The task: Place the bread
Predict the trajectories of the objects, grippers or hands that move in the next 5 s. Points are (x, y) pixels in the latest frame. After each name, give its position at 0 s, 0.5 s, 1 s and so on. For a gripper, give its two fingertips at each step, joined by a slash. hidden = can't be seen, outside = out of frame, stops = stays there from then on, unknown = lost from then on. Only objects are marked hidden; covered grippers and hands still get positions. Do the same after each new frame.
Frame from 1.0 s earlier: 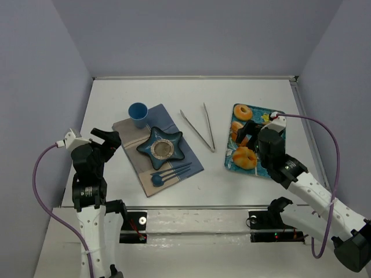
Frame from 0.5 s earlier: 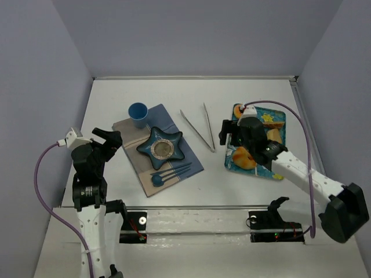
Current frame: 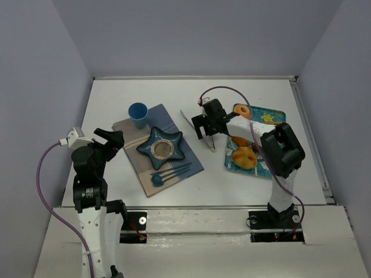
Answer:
metal tongs: (202, 129) (201, 126) (211, 131) (236, 141) (247, 142) (248, 142) (245, 147) (244, 146) (243, 145) (242, 130) (193, 149)
small oval bread roll: hidden hidden hidden (237, 127) (237, 127) (237, 127) (237, 127) (237, 127) (238, 127) (235, 107) (176, 130)
robot's left gripper: (107, 143)/(120, 131) (107, 143)/(121, 131) (107, 143)/(120, 131) (107, 143)/(120, 131) (106, 142)/(119, 130) (108, 136)/(121, 124) (109, 135)/(121, 123) (108, 135)/(120, 122) (108, 135)/(120, 122) (108, 135)/(120, 122) (110, 136)/(122, 124)
robot's right gripper: (199, 135)/(215, 128) (194, 129)/(208, 124) (205, 130)/(212, 128) (231, 134)/(240, 133) (238, 143)/(251, 143) (240, 143)/(252, 143) (238, 148)/(250, 148) (236, 149)/(249, 148) (239, 145)/(247, 145) (238, 131)/(245, 130) (190, 151)/(196, 147)

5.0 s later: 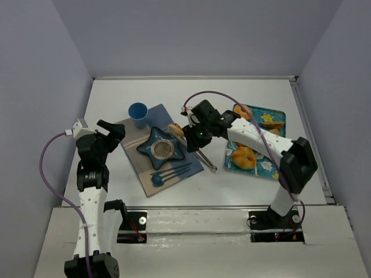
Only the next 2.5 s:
metal tongs: (193, 149) (185, 153) (188, 145) (205, 130) (209, 129) (209, 128)
small oval bread roll: (176, 130) (168, 144) (167, 147) stops
robot's right gripper: (188, 151)/(194, 148) (176, 157)/(186, 150) (179, 151)/(189, 144) (197, 132)/(209, 128) (201, 130)/(216, 126) (215, 115)/(234, 114)

